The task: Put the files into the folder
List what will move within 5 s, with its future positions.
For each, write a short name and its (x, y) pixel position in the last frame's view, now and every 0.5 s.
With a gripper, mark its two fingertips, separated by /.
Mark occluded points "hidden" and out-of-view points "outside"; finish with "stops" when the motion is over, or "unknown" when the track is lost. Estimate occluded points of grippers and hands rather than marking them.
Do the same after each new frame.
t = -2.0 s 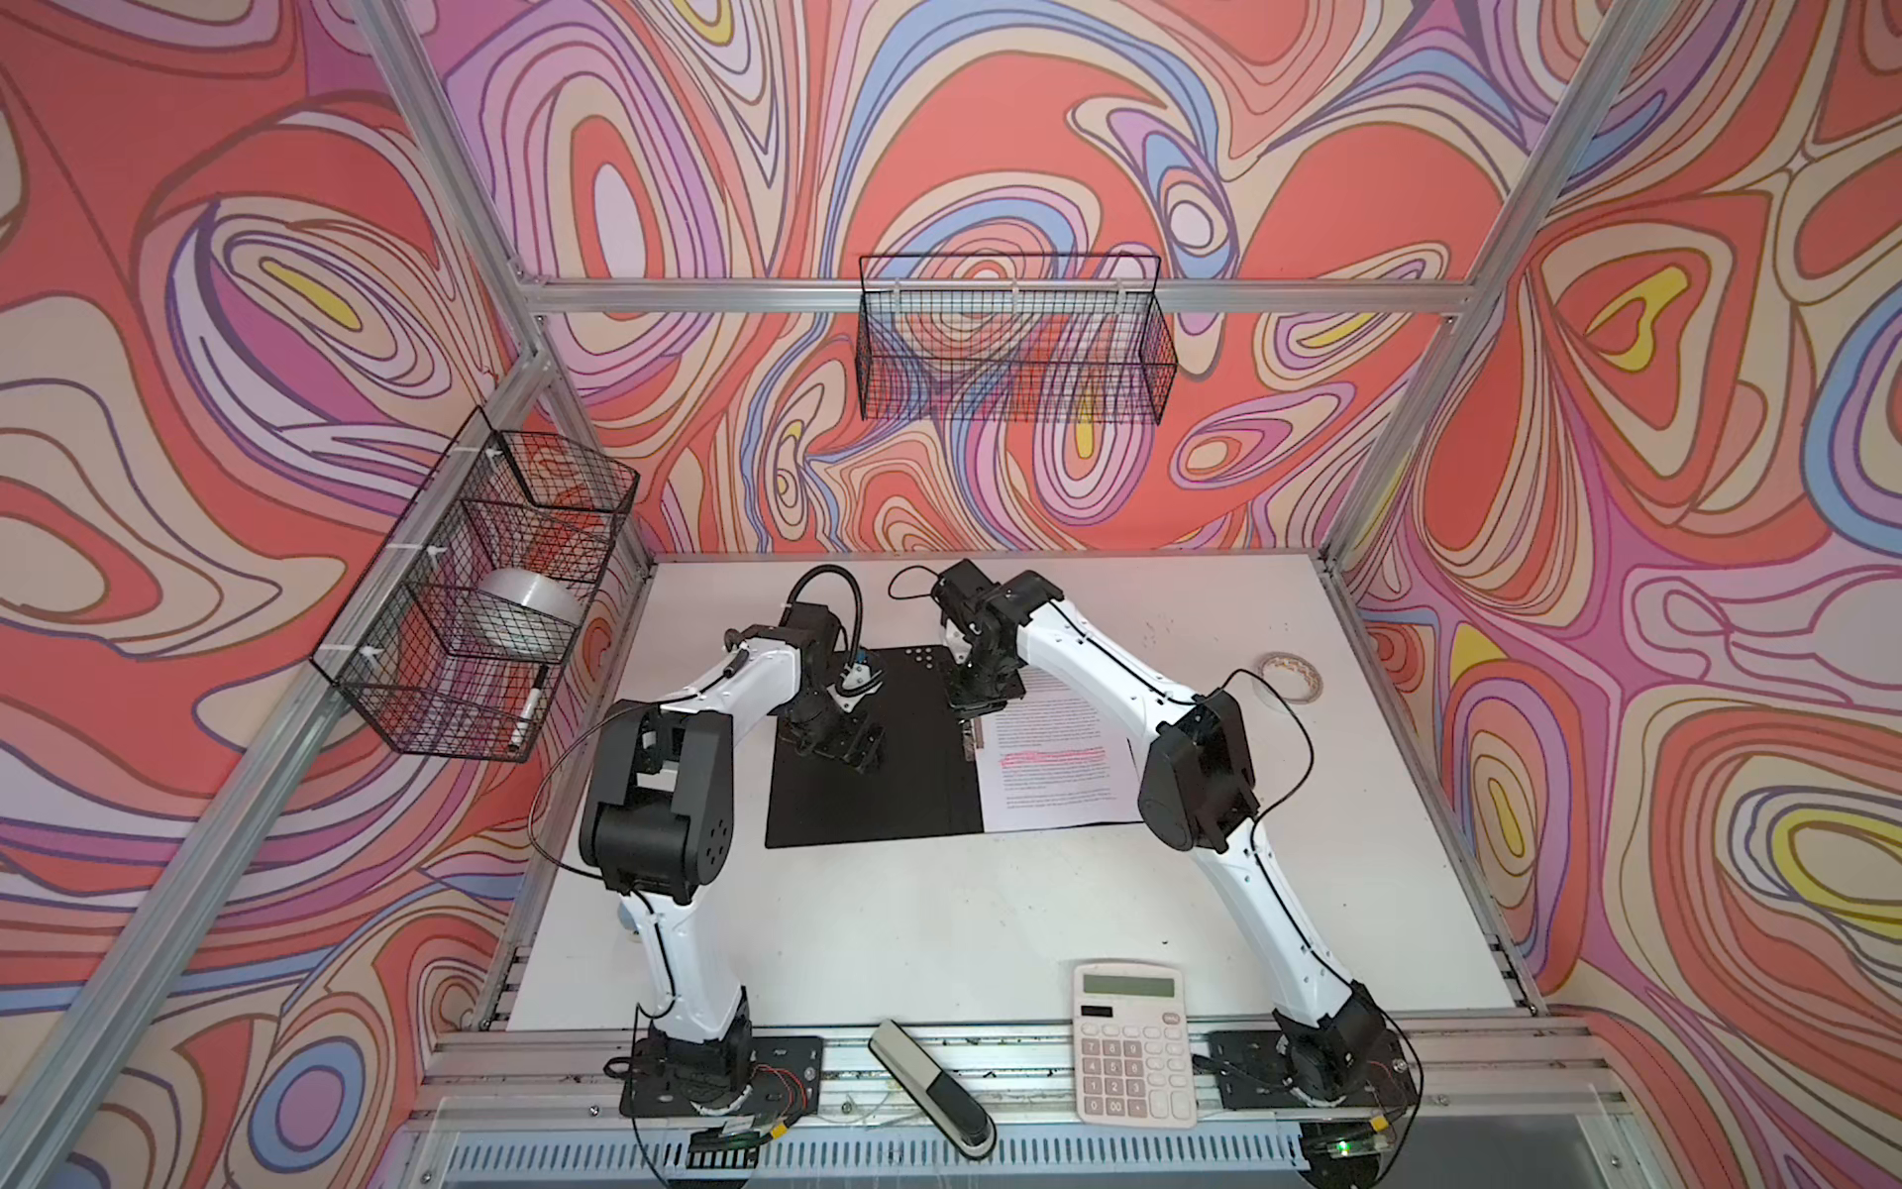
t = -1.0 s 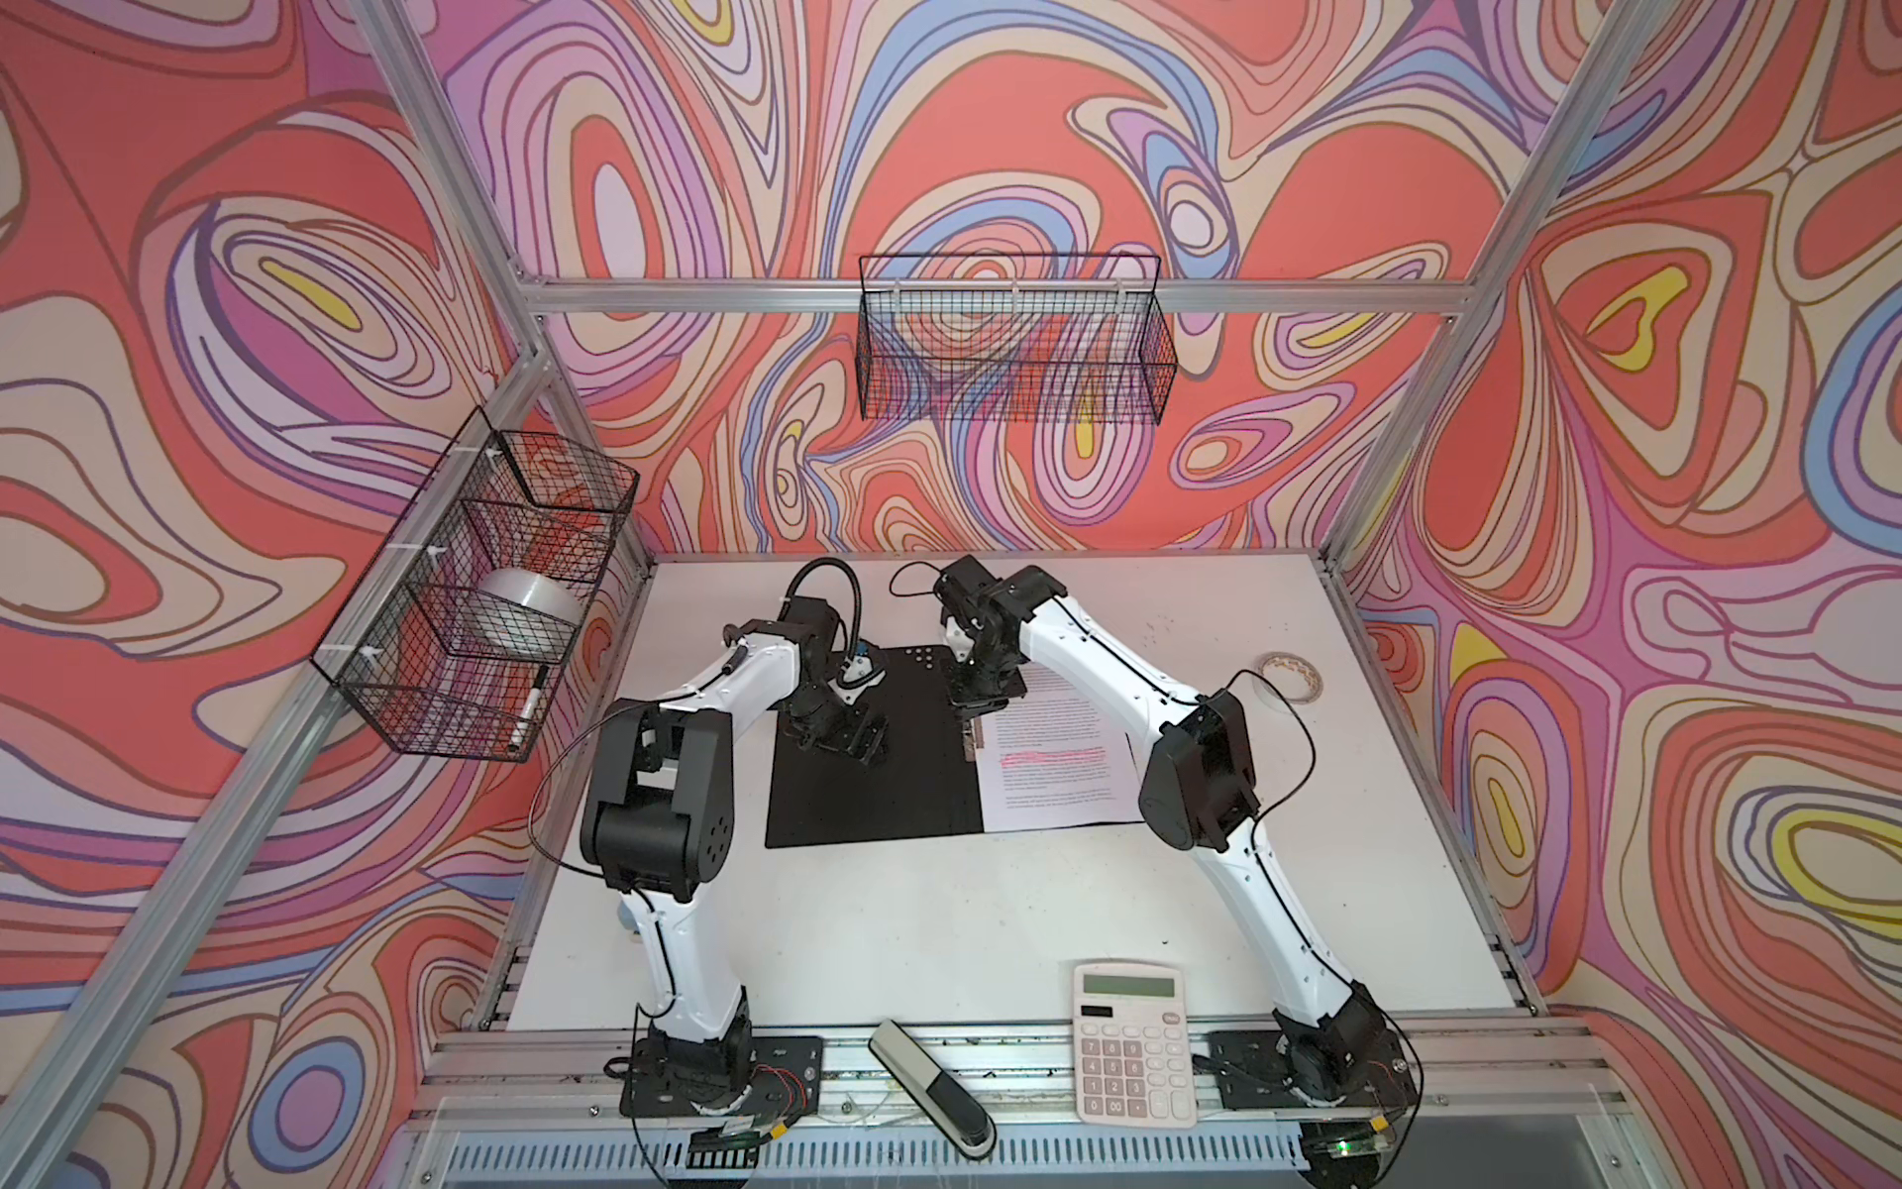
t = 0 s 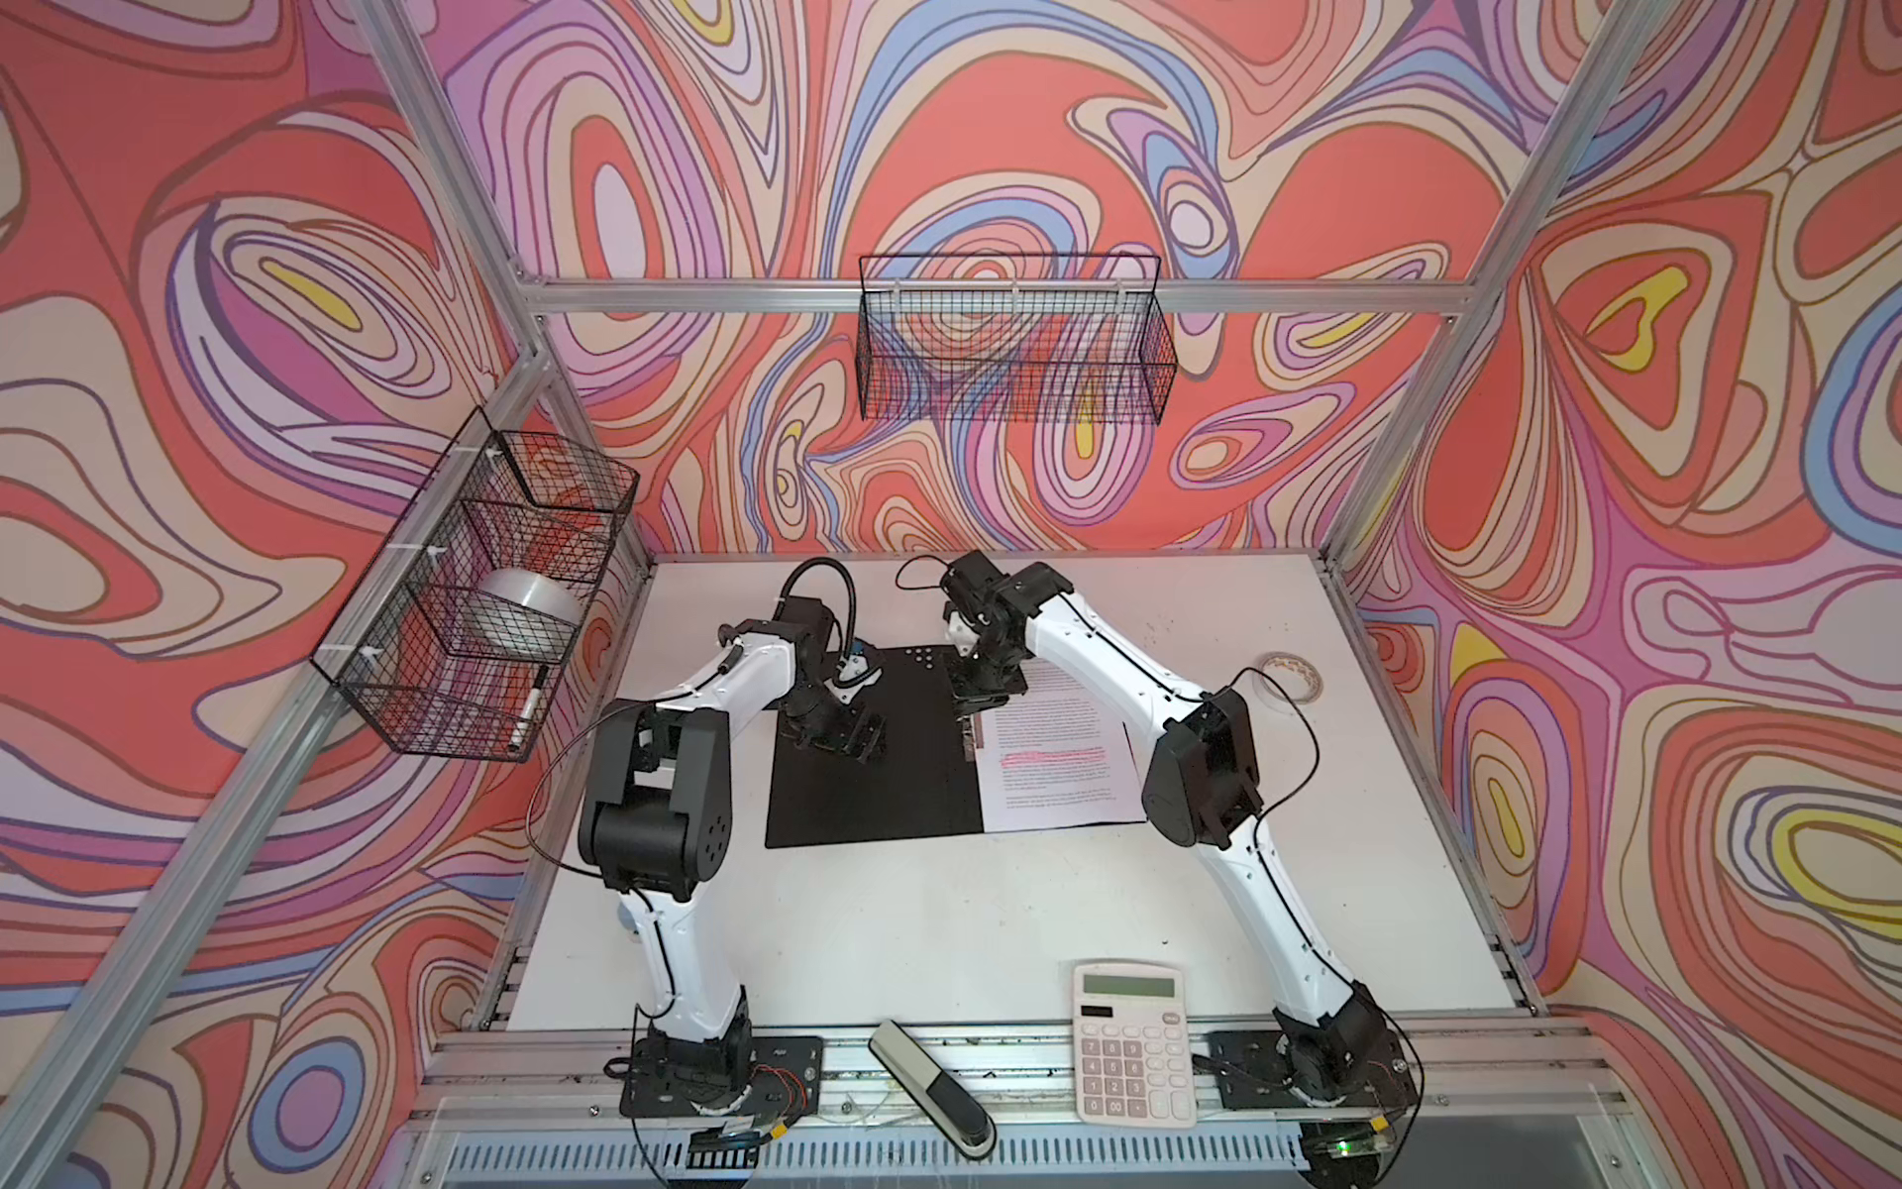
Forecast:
left gripper: (865, 761)/(883, 740) (863, 759)/(881, 738) (862, 758)/(880, 737) (860, 758)/(878, 737) (859, 758)/(877, 737) (861, 758)/(877, 737) (878, 738)/(892, 717) (964, 707)/(976, 691) (988, 690)/(1003, 679) (997, 677)/(1014, 668) (1003, 680)/(1021, 673)
right gripper: (963, 716)/(981, 713) (963, 722)/(981, 719) (963, 728)/(981, 725) (965, 735)/(981, 732) (971, 741)/(986, 738) (982, 747)/(997, 744) (978, 722)/(995, 719) (1001, 666)/(1019, 665) (1010, 661)/(1028, 661) (1013, 656)/(1031, 656) (1021, 649)/(1038, 649)

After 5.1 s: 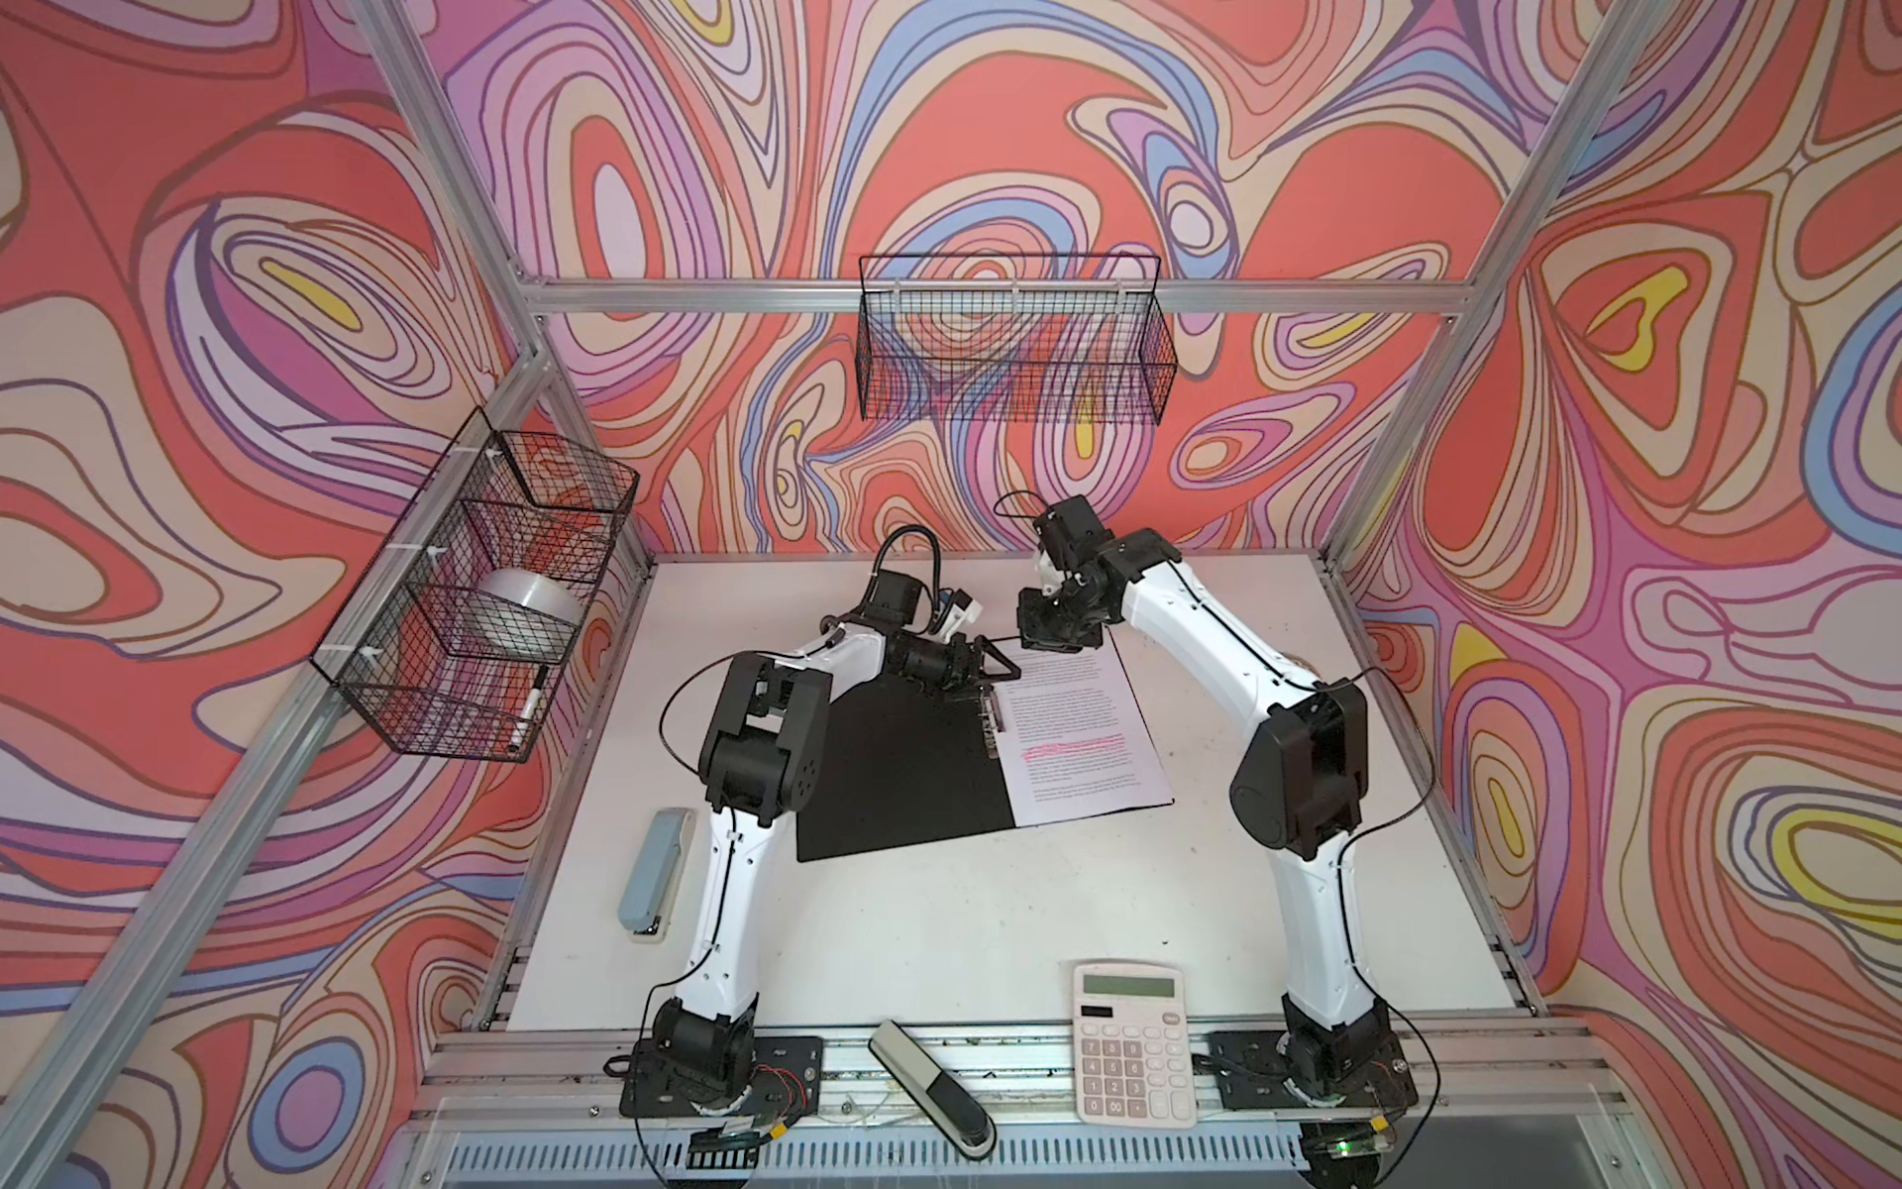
left gripper: (1004, 681)/(1022, 675) (1029, 688)/(1047, 680) (975, 743)/(993, 729) (891, 768)/(909, 745) stops
right gripper: (1022, 648)/(1040, 648) (1045, 641)/(1062, 646) (1030, 662)/(1047, 667) (987, 722)/(1005, 722) (989, 735)/(1007, 733) stops

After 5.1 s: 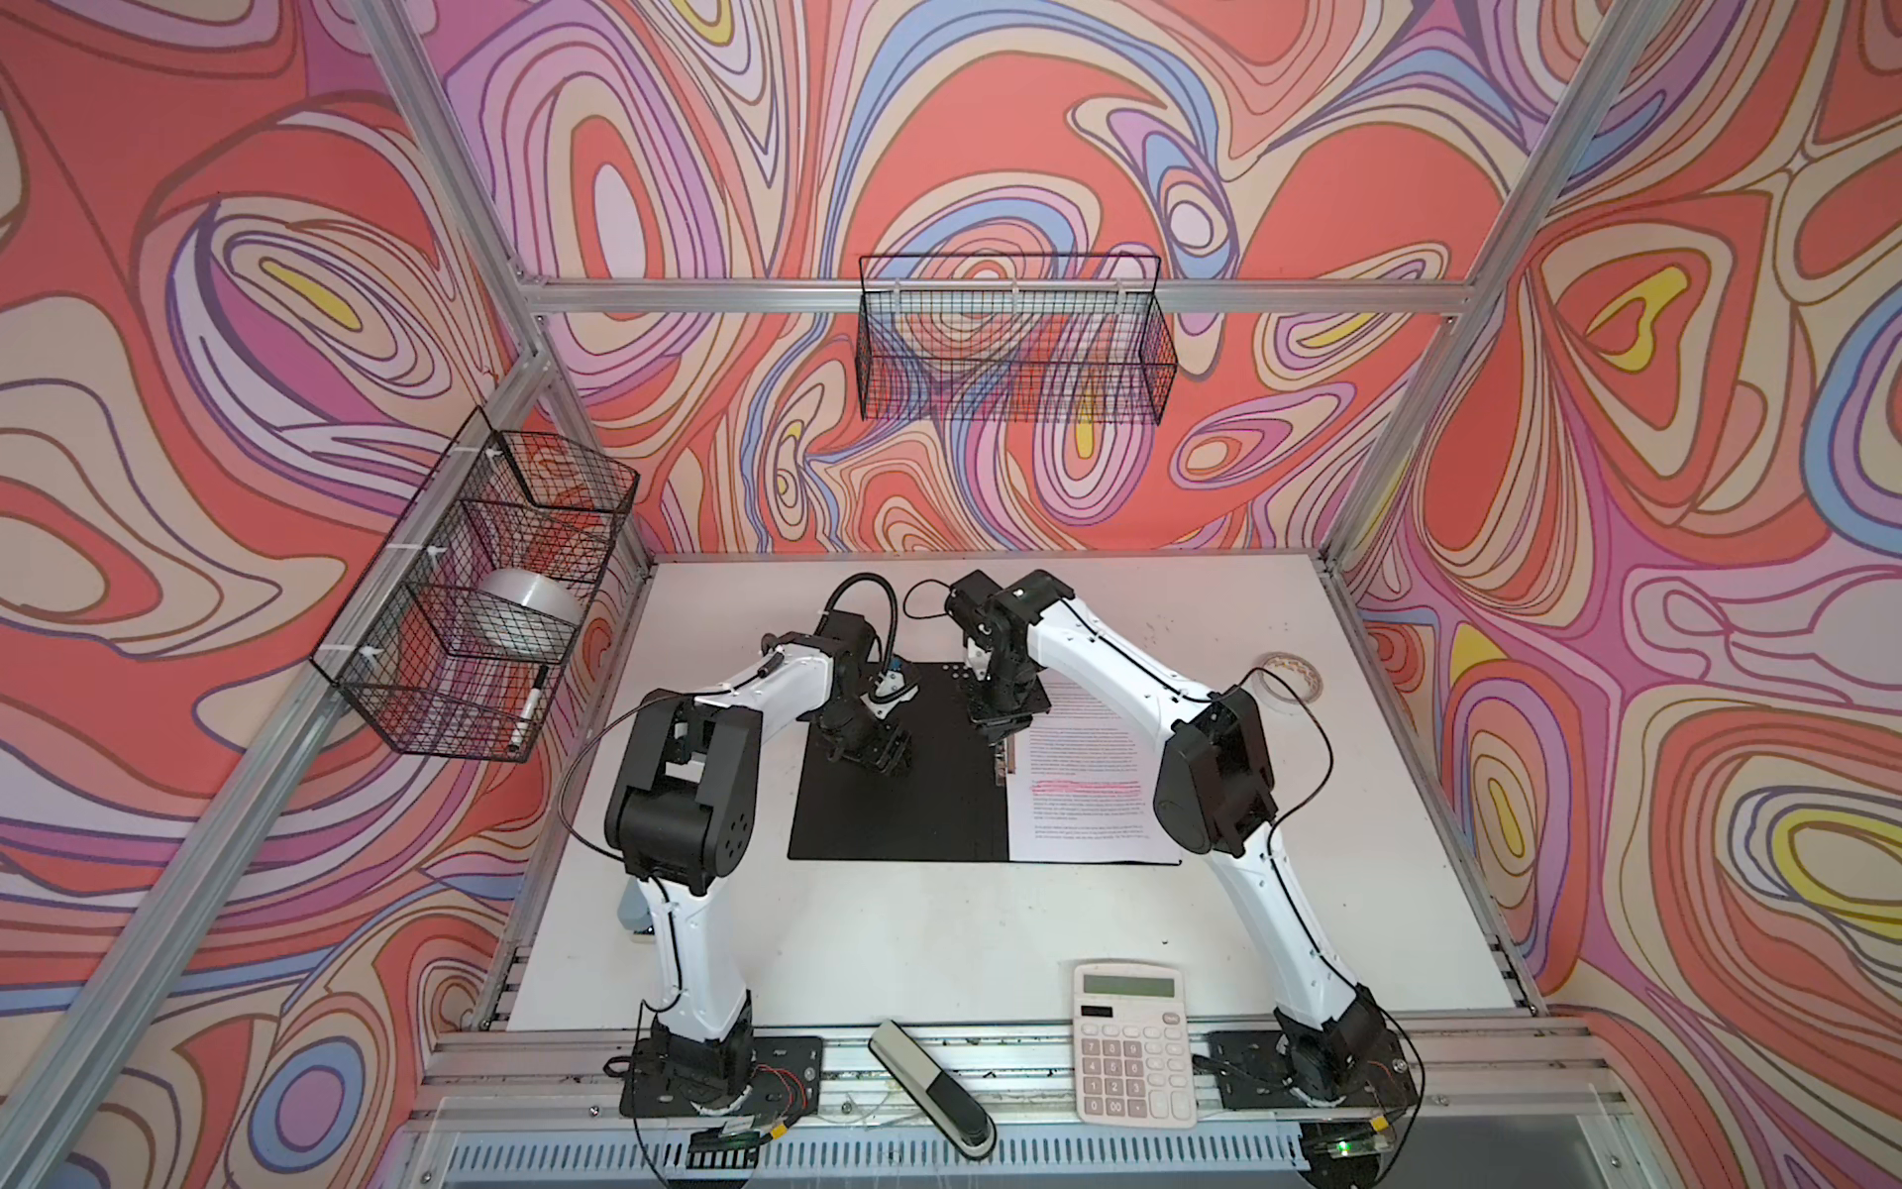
right gripper: (990, 740)/(1007, 737) (993, 748)/(1011, 745) (996, 760)/(1013, 757) (999, 770)/(1013, 767) stops

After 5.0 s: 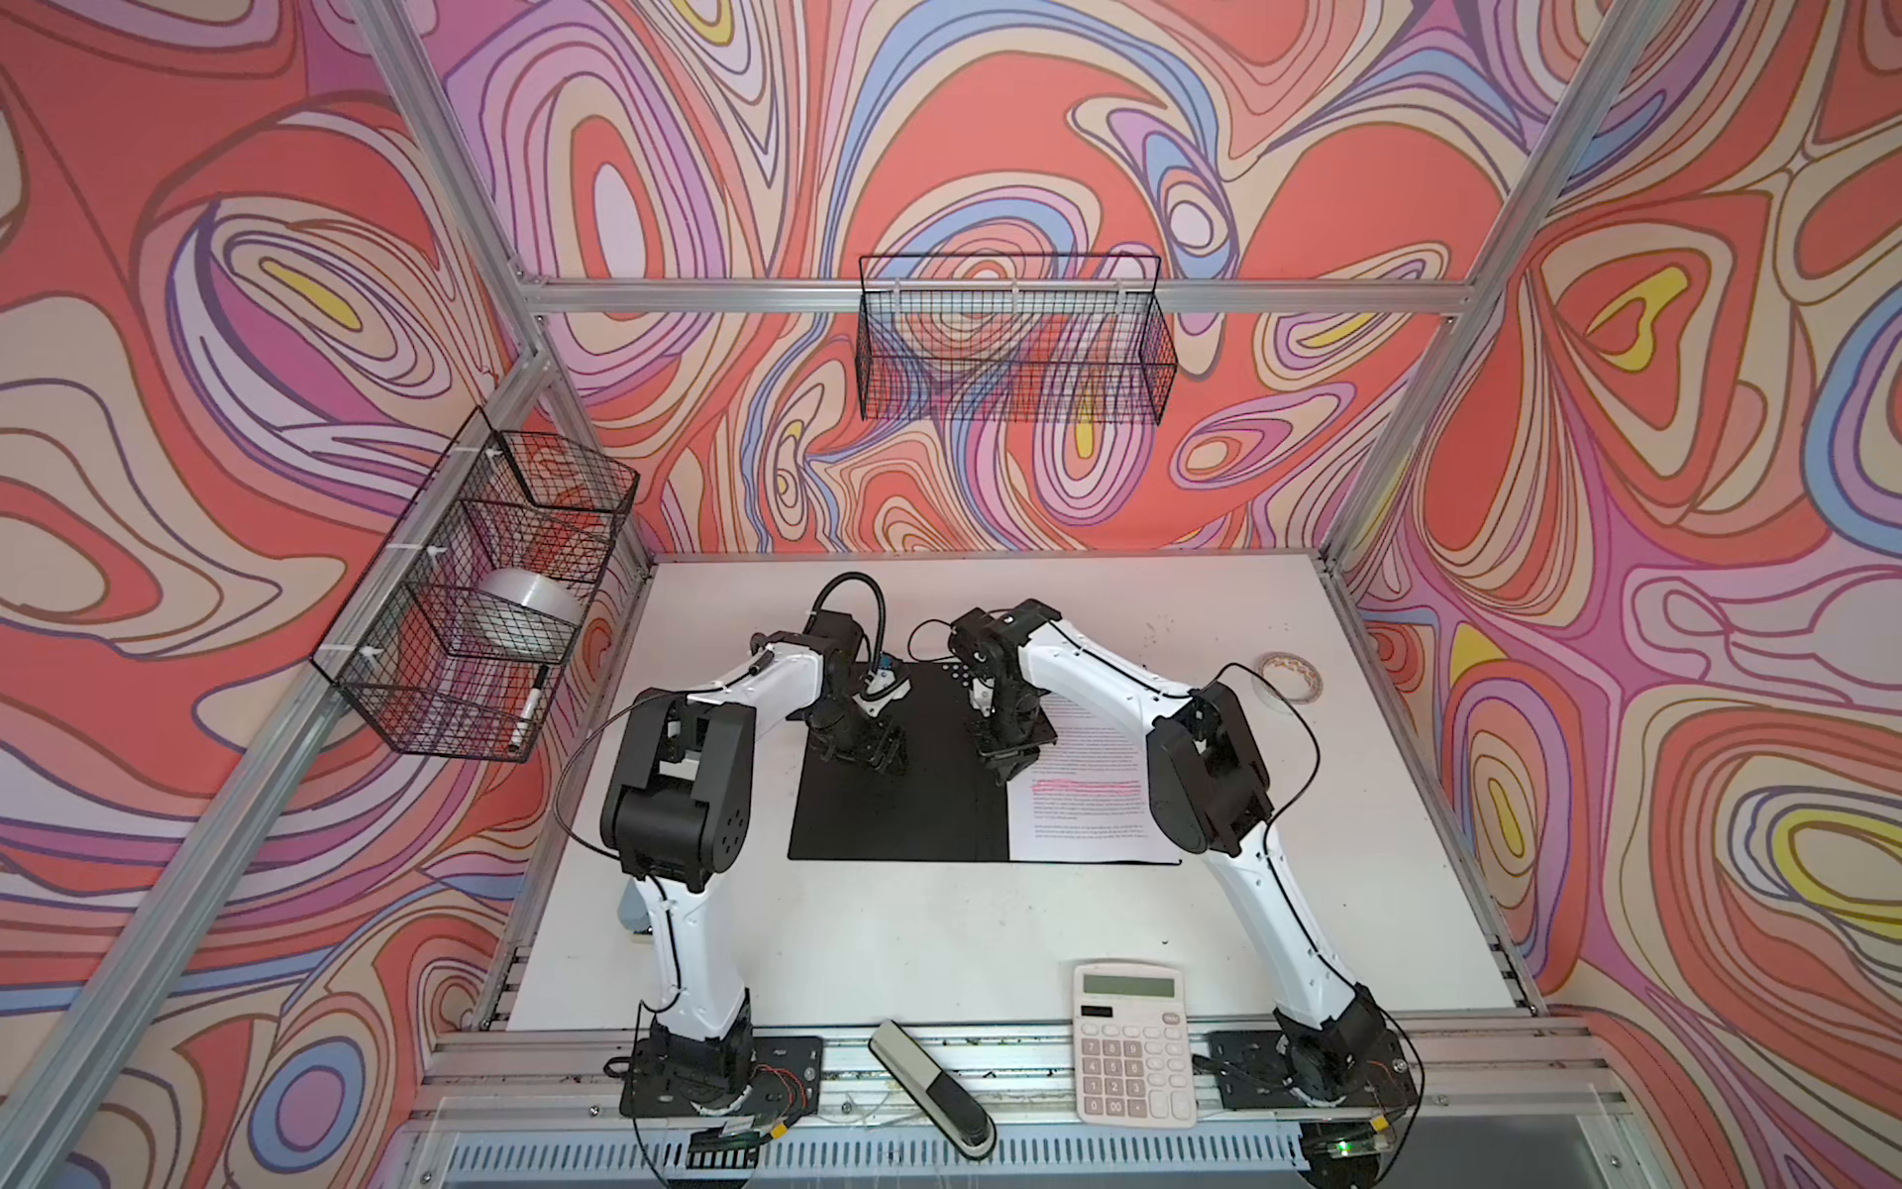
left gripper: (889, 773)/(906, 752) (886, 773)/(903, 752) (853, 740)/(866, 714) (830, 745)/(842, 721) (835, 768)/(847, 745) (835, 762)/(850, 741) (833, 756)/(848, 736) (832, 753)/(847, 732) (832, 752)/(847, 731) (825, 752)/(845, 724) (823, 739)/(842, 709)
right gripper: (999, 782)/(1013, 779) (996, 746)/(1013, 743) (1106, 704)/(1124, 710) (1160, 744)/(1180, 756) (1159, 763)/(1180, 772) (1159, 764)/(1180, 773) (1152, 750)/(1173, 759) (1148, 744)/(1169, 753) (1144, 743)/(1165, 752) (1151, 738)/(1170, 747) (1157, 735)/(1177, 744)

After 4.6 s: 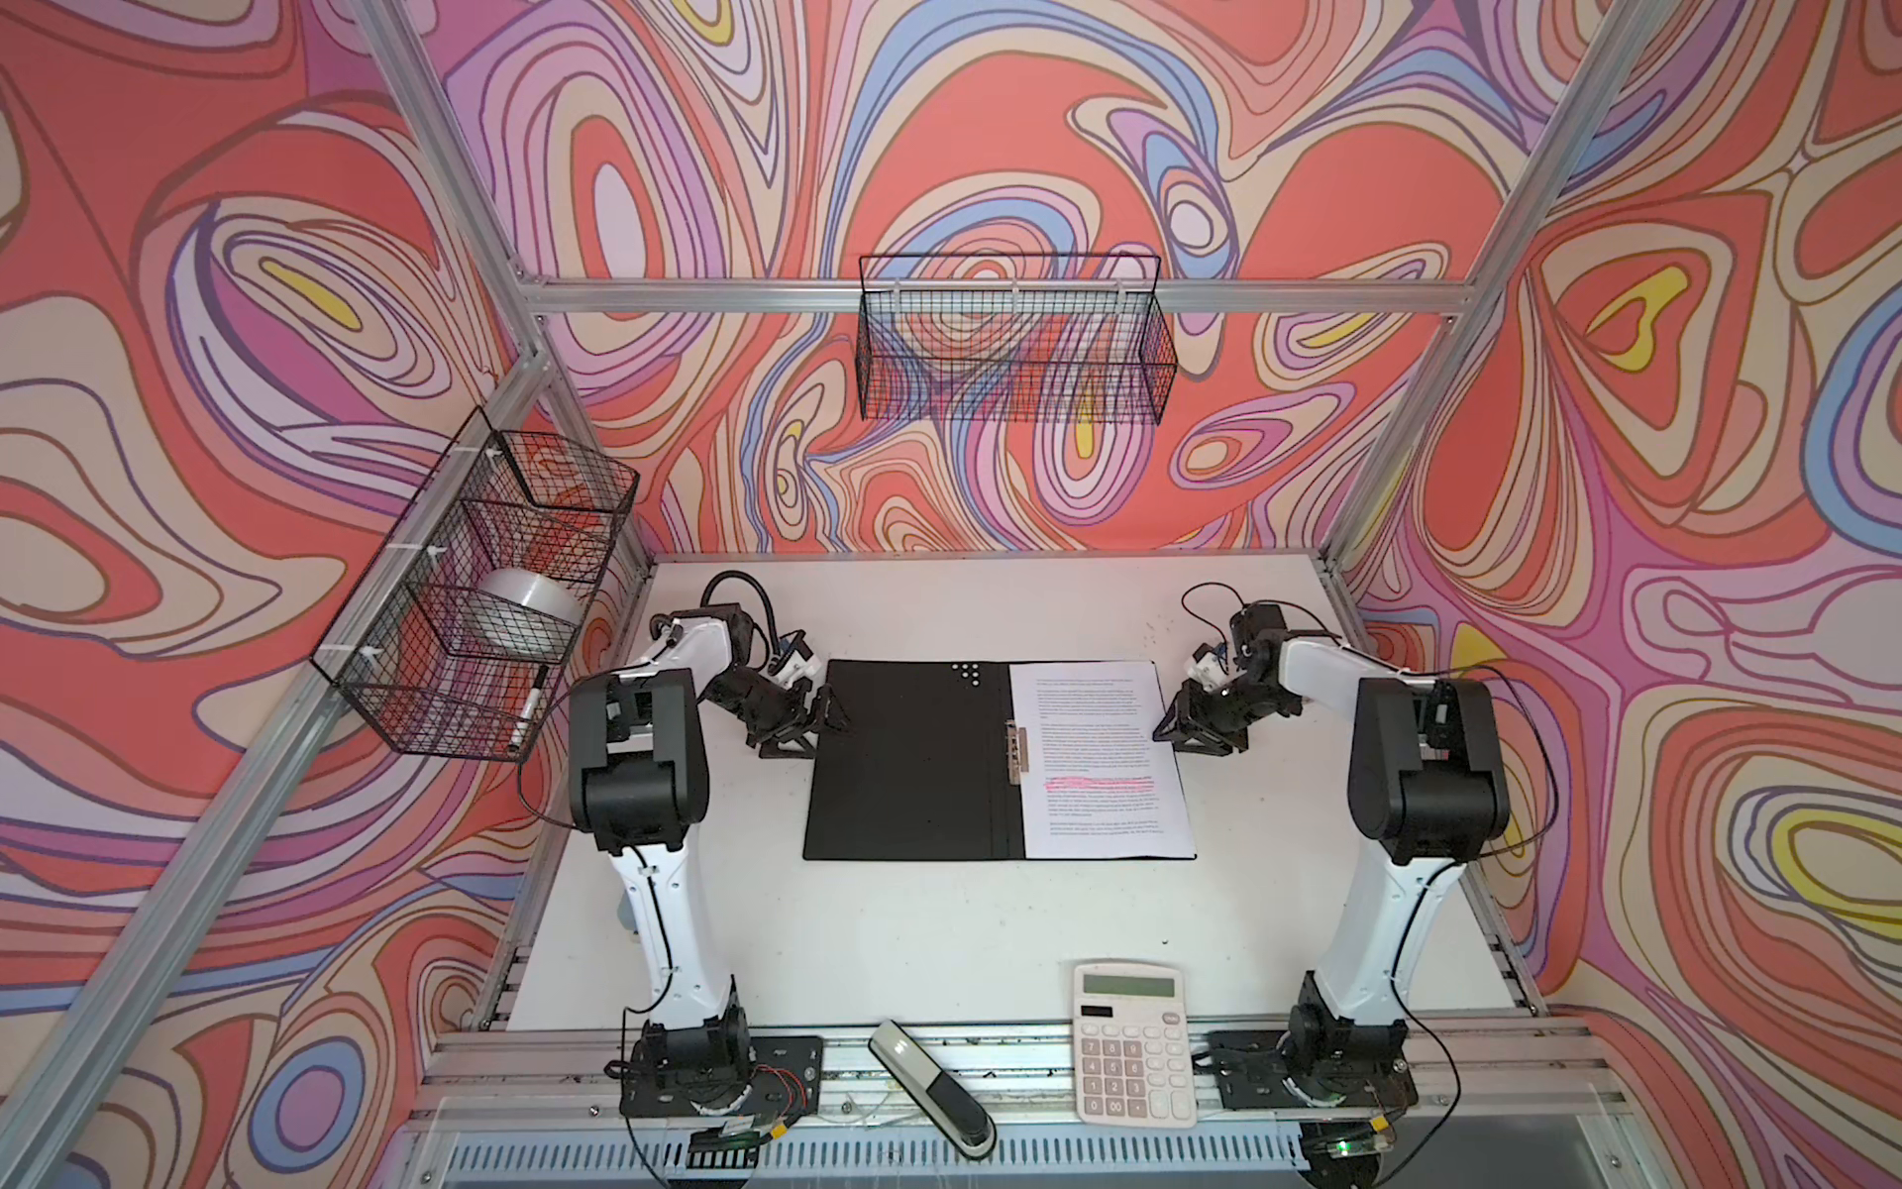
blue folder with black interior: (996, 761) (1002, 752) (1008, 749) (1014, 746) (1024, 743) (1058, 747) (1074, 747) (1049, 751) (1021, 756) stops
printed sheets with pink highlight: (1097, 761) (1106, 758) (1099, 758) (1093, 758) (1088, 758) (1088, 758) (1088, 758) (1058, 761) (1027, 764) (1022, 764) hidden
left gripper: (823, 752)/(844, 722) (823, 734)/(841, 704) (845, 723)/(869, 693) (868, 711)/(896, 681) (894, 699)/(926, 670) (947, 686)/(977, 660) (998, 677)/(1028, 659) (1007, 679)/(1042, 666) (1006, 687)/(1045, 675) (993, 697)/(1034, 688) (939, 704)/(966, 695)
right gripper: (1153, 737)/(1171, 746) (1159, 734)/(1180, 743) (1154, 734)/(1175, 743) (1148, 734)/(1169, 743) (1144, 734)/(1165, 743) (1144, 734)/(1165, 743) (1144, 734)/(1165, 743) (1120, 737)/(1140, 748) (1097, 740)/(1114, 752) (1101, 739)/(1119, 750) (1123, 702)/(1141, 714)

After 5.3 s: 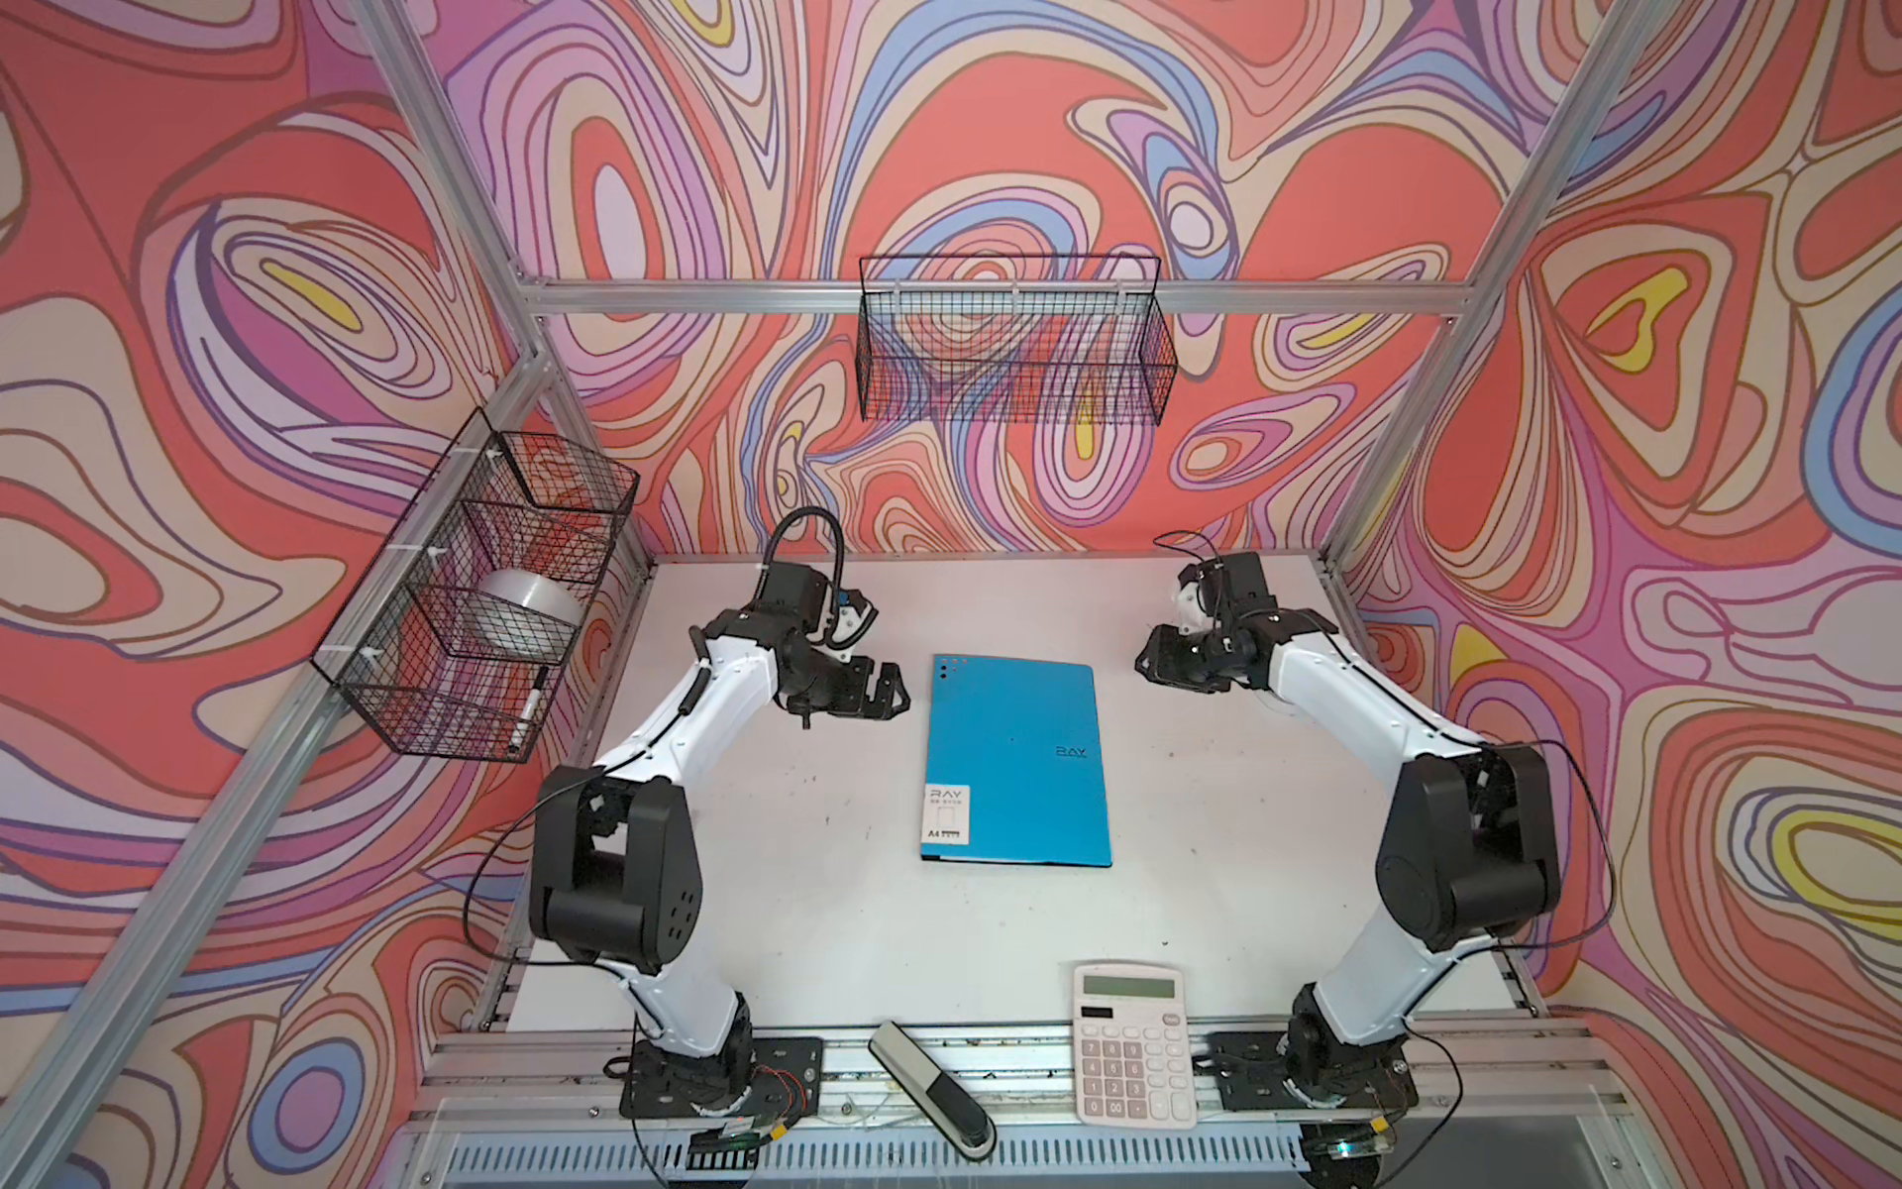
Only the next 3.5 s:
left gripper: (895, 716)/(909, 699) (835, 755)/(838, 722) (829, 762)/(832, 725) (827, 771)/(830, 729) (821, 781)/(824, 733) (817, 792)/(820, 744) (815, 779)/(818, 729) (814, 770)/(817, 719)
right gripper: (1135, 666)/(1150, 681) (1147, 678)/(1159, 710) (1175, 682)/(1182, 722) (1196, 704)/(1197, 750) (1198, 707)/(1195, 756) (1195, 700)/(1193, 750) (1188, 694)/(1189, 742) (1183, 690)/(1186, 737)

